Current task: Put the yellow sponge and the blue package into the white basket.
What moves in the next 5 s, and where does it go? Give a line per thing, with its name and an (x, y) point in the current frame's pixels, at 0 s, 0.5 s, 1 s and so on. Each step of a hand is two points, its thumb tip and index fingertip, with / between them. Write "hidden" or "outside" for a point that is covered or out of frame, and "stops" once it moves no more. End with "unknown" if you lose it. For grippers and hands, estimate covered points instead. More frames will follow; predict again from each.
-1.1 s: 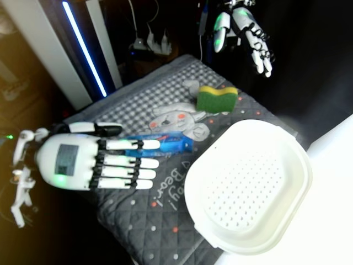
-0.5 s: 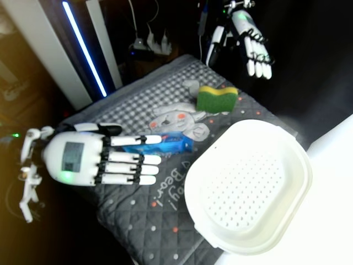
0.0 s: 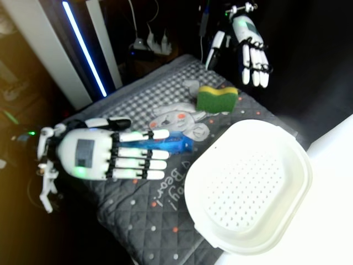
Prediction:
yellow and green sponge: (217, 100) (217, 100) (217, 100) (217, 100) (222, 93) (252, 85) (262, 141) (270, 193) (270, 214) stops
blue package: (157, 144) (157, 144) (155, 143) (152, 142) (161, 139) (205, 135) (226, 161) (242, 181) (237, 178) stops
left robot hand: (130, 123)/(168, 134) (135, 130)/(172, 137) (139, 133)/(174, 136) (141, 136)/(173, 135) (152, 131)/(184, 129) (196, 114)/(234, 113) (233, 134)/(278, 138) (253, 141)/(310, 148) (189, 115)/(250, 118) (123, 105)/(160, 110) (105, 89)/(136, 97)
right robot hand: (207, 69)/(245, 83) (207, 81)/(234, 105) (210, 88)/(222, 110) (210, 89)/(213, 106) (215, 80)/(220, 97) (238, 59)/(256, 80) (246, 106)/(307, 129) (247, 137)/(344, 161) (226, 94)/(311, 112) (209, 49)/(276, 61) (205, 31)/(269, 42)

